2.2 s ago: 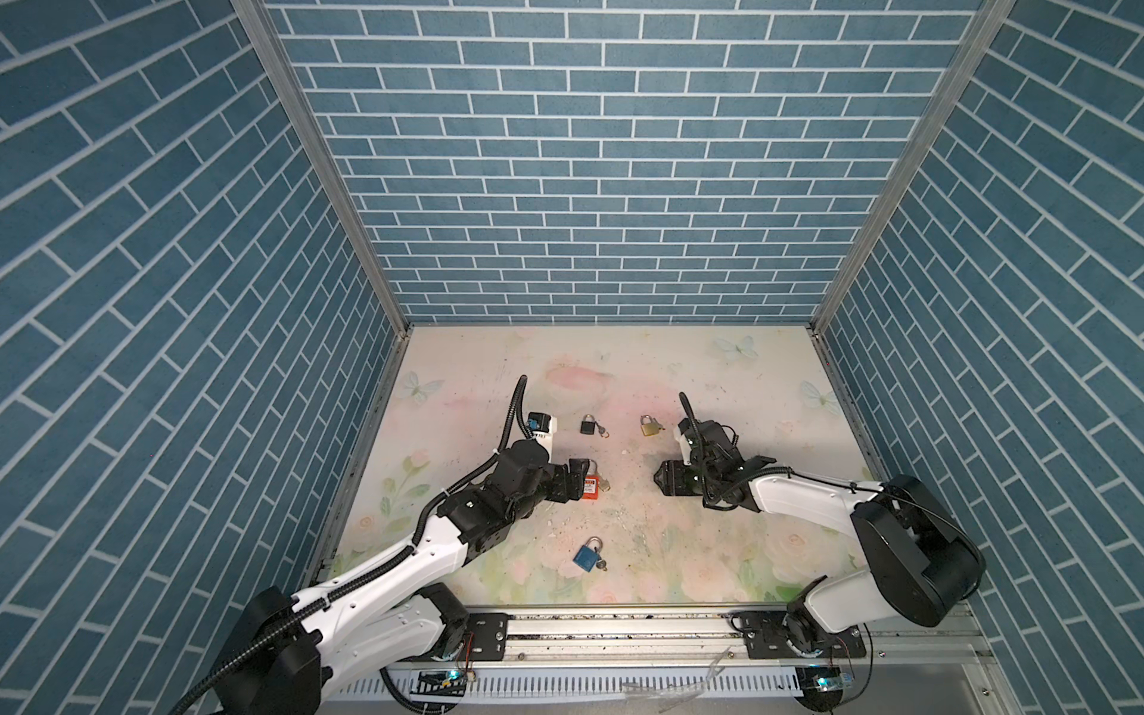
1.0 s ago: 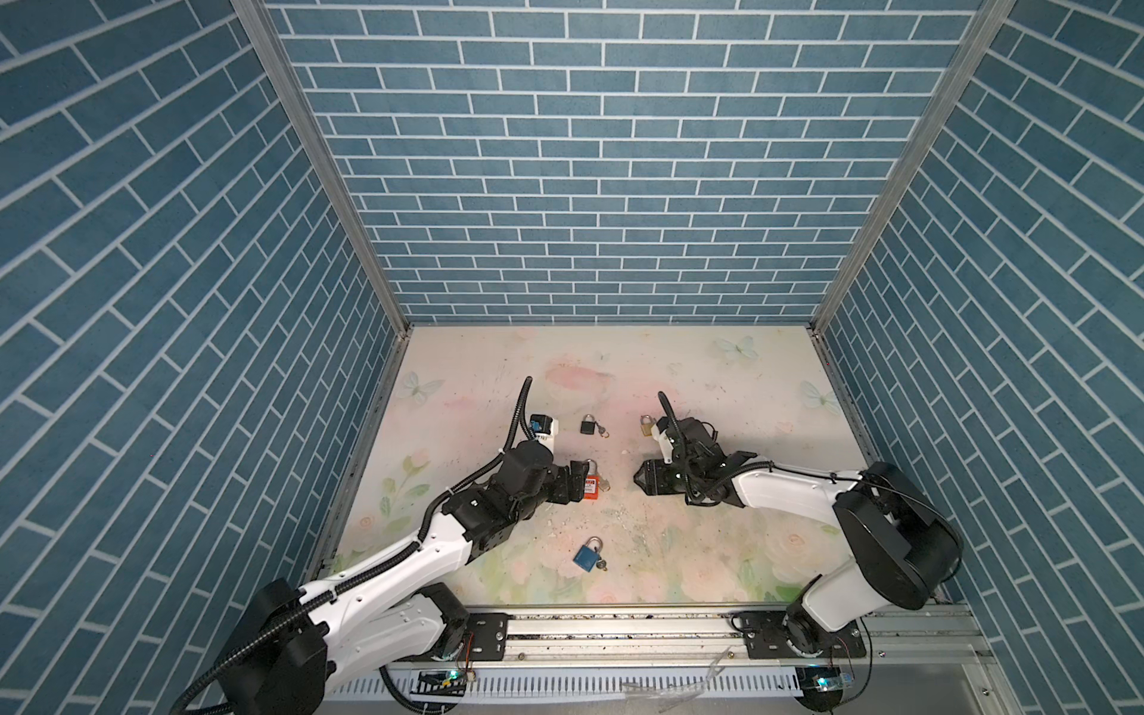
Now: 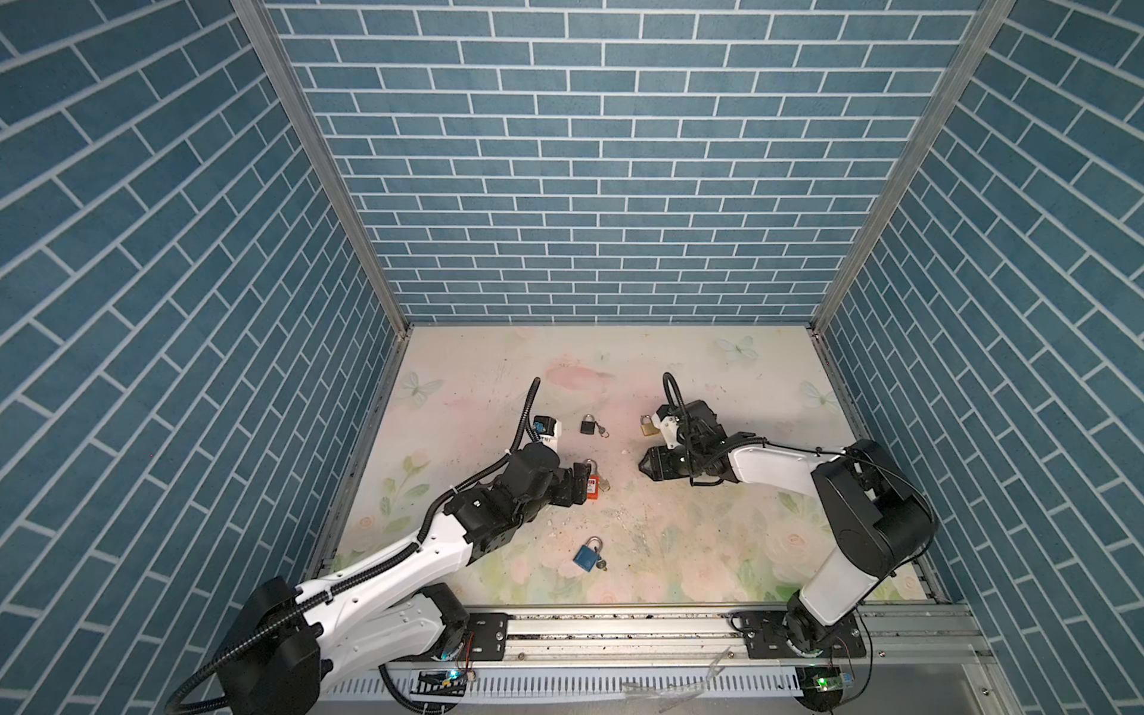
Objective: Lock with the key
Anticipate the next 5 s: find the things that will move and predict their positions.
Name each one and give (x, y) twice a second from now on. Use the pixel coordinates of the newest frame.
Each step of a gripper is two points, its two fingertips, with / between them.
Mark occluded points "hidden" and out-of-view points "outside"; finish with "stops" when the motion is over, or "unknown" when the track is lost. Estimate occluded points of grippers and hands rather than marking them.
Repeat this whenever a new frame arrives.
robot's left gripper: (551, 463)/(590, 468) (551, 463)/(590, 469) (555, 460)/(595, 465) (588, 460)/(625, 460) (634, 476)/(666, 468) (640, 486)/(665, 481) (636, 484)/(658, 480) (639, 484)/(657, 480) (644, 484)/(658, 482) (650, 483)/(659, 481) (650, 447)/(660, 451)
robot's right gripper: (639, 468)/(658, 465) (639, 480)/(657, 477) (642, 467)/(662, 466) (696, 458)/(719, 463) (729, 463)/(750, 472) (736, 463)/(757, 472) (735, 462)/(756, 471) (735, 461)/(757, 471) (736, 460)/(757, 470) (736, 452)/(758, 461) (742, 418)/(765, 425)

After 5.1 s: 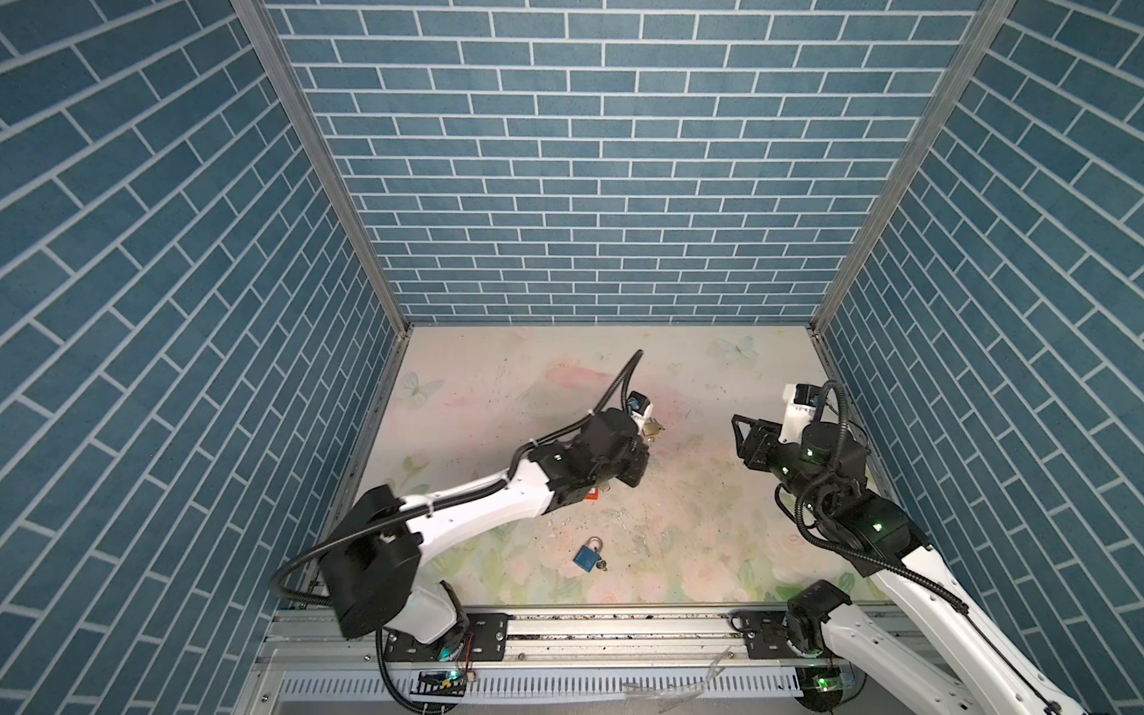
robot's left gripper: (638, 444)/(646, 449) (624, 455)/(629, 466) (638, 474)/(640, 485) (641, 474)/(643, 486) (645, 476)/(647, 488) (650, 480)/(653, 492) (656, 481)/(658, 494) stops
robot's right gripper: (735, 417)/(757, 422) (680, 455)/(692, 457) (658, 482)/(665, 487) (650, 480)/(656, 484) (650, 480)/(655, 483) (656, 480)/(657, 481) (660, 483)/(661, 483) (658, 489)/(658, 489) (660, 490)/(662, 489) (668, 483)/(677, 478) (667, 486)/(672, 483)

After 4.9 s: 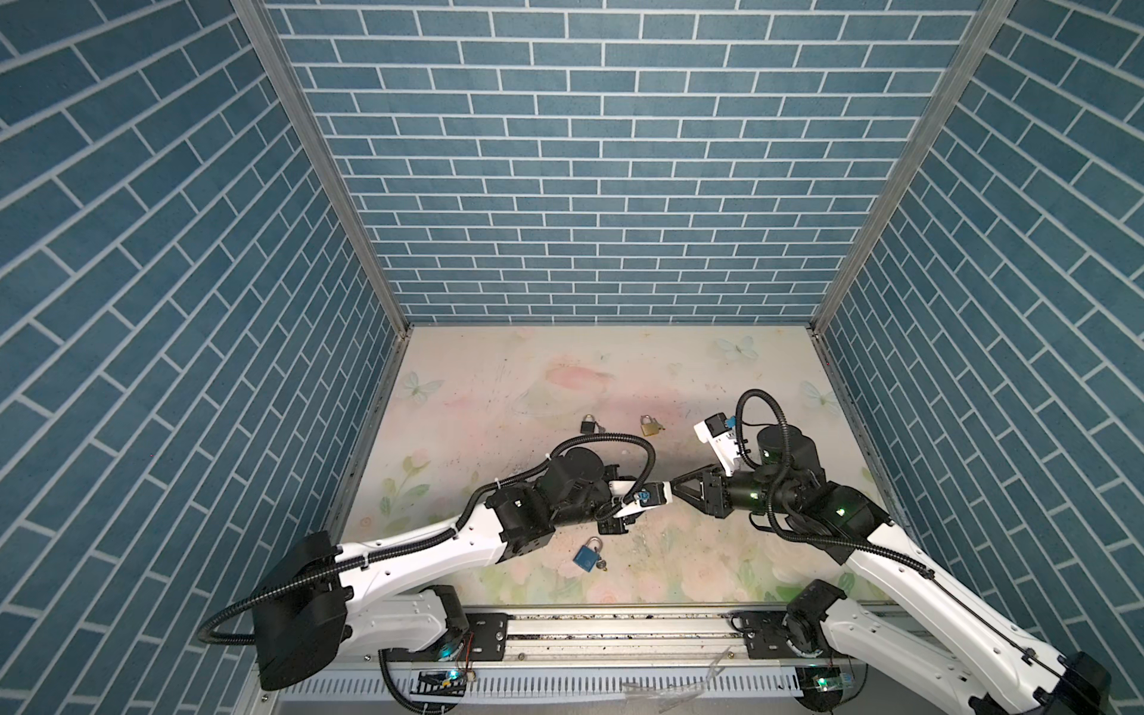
robot's right gripper: (668, 485)/(674, 483) (664, 486)/(668, 484) (662, 487)/(664, 486) (662, 486)/(662, 486) (660, 490)/(660, 490) (659, 493)/(659, 493) (656, 495)/(657, 495) (653, 496)/(653, 496) stops

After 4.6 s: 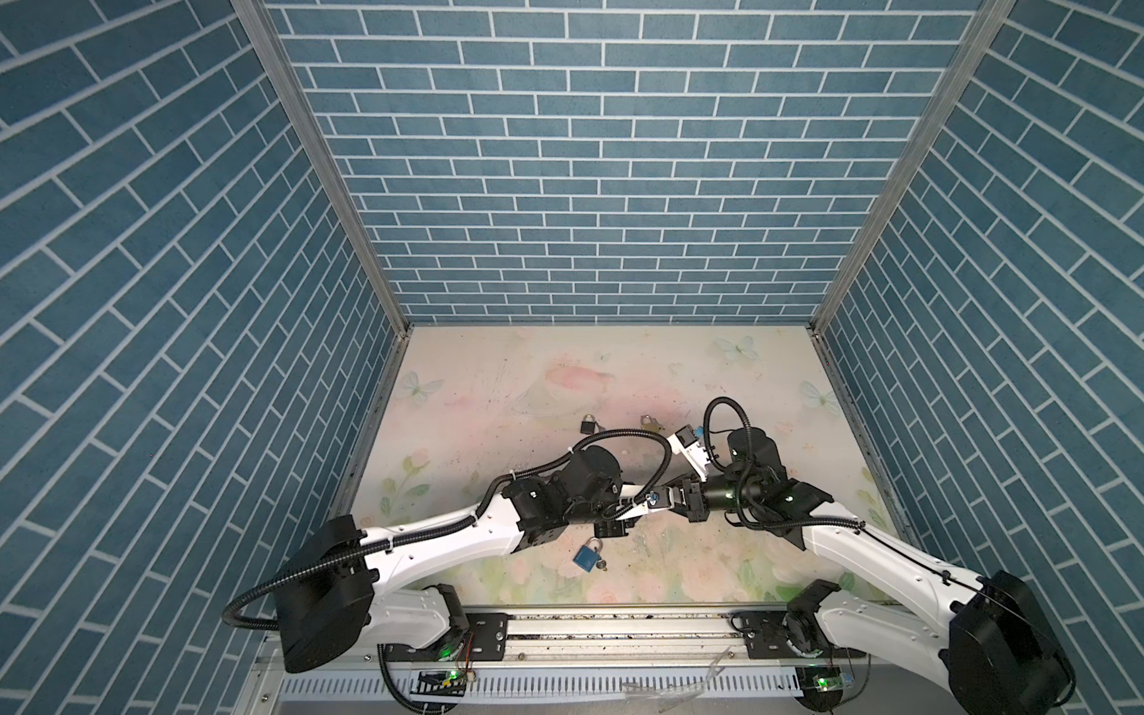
robot's right gripper: (647, 500)/(647, 500) (647, 500)/(647, 500) (645, 493)/(645, 492) (654, 488)/(655, 486) (663, 498)/(668, 495) (666, 504)/(672, 504) (661, 497)/(665, 500) (656, 500)/(657, 501) stops

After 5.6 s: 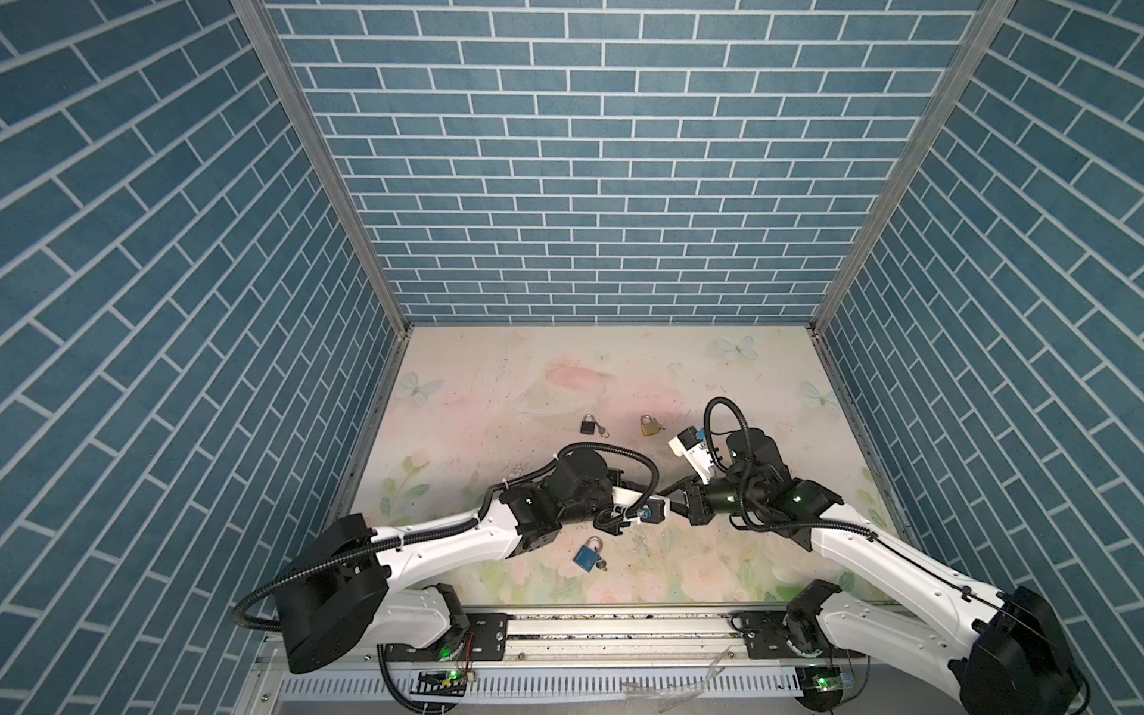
small metal key: hidden hidden hidden hidden hidden hidden (624, 445) (624, 445) (622, 445) (620, 444) (647, 449)
robot's left gripper: (652, 490)/(652, 501) (652, 492)/(652, 503) (655, 491)/(655, 502) (663, 476)/(664, 488) (646, 449)/(653, 459) (622, 432)/(627, 428) (614, 438)/(618, 432) (613, 438)/(617, 432) (614, 438)/(617, 432) (611, 438)/(615, 431) (577, 415)/(581, 409)
robot's right gripper: (654, 501)/(654, 501) (652, 502)/(653, 502) (653, 501)/(653, 500) (663, 486)/(668, 482) (679, 477)/(688, 463) (661, 474)/(672, 464) (640, 463)/(651, 455) (625, 451)/(632, 446) (621, 449)/(625, 446) (622, 448)/(623, 448) (642, 462)/(642, 462)

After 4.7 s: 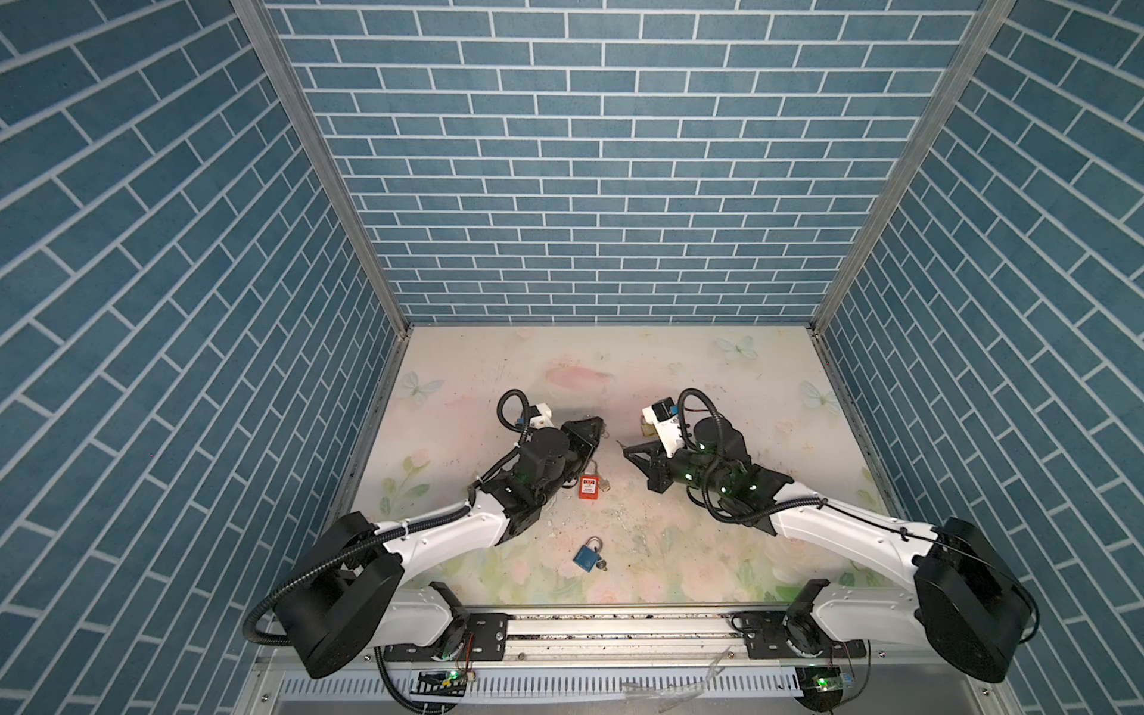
small brass padlock: (601, 425) hidden hidden hidden hidden hidden hidden (665, 486) stops
small metal key: (620, 445) (665, 451) (692, 463) (699, 468) (700, 468) (697, 472) (686, 483) (676, 493) stops
robot's left gripper: (596, 426)/(599, 420) (596, 408)/(602, 403) (643, 476)/(652, 477) (658, 482)/(667, 483) (656, 485)/(666, 486) (647, 473)/(667, 475) (572, 407)/(596, 406) (530, 421)/(555, 418) (529, 418)/(555, 415) (529, 418)/(554, 415) (520, 415)/(549, 410)
robot's right gripper: (624, 453)/(625, 452) (660, 458)/(661, 458) (701, 478)/(702, 478) (702, 478)/(703, 478) (704, 477)/(704, 477) (703, 477)/(703, 477) (693, 492)/(693, 492) (678, 496)/(678, 496) (675, 493)/(676, 493) (672, 490)/(676, 491) (672, 477)/(685, 479)

